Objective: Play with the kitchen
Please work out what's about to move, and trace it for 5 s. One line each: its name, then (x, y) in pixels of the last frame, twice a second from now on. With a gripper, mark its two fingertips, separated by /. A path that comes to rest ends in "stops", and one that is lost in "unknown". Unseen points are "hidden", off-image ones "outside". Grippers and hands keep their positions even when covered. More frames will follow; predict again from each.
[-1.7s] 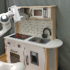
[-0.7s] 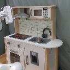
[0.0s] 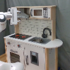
gripper: (21, 13)/(21, 19) (24, 16)/(23, 23) (27, 18)/(26, 25) (27, 22)/(24, 28) (27, 24)/(24, 29) (25, 22)/(21, 28) (23, 24)/(19, 29) (23, 26)/(19, 30) (27, 29)/(22, 32) (33, 34)/(27, 37) (37, 36)/(31, 39)

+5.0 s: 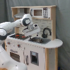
small silver metal pot: (38, 41) (38, 41) (38, 41) (38, 41) (38, 41) (38, 41) (37, 40) (36, 39) (35, 38) (33, 37) (30, 34)
gripper: (37, 36)/(31, 39) (37, 37)/(32, 40) (38, 39)/(32, 41) (38, 40)/(32, 42) (37, 41)/(32, 43) (35, 42)/(33, 43) (33, 43)/(33, 43) (32, 40)/(32, 40) (31, 38)/(31, 38) (29, 36)/(29, 36) (25, 34)/(25, 34)

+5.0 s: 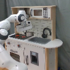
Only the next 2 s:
small silver metal pot: (30, 34) (26, 33) (23, 32) (20, 32) (18, 33)
gripper: (25, 34)/(25, 34) (21, 33)/(21, 33) (19, 32)/(19, 32) (17, 32)/(17, 32) (14, 33)/(14, 33)

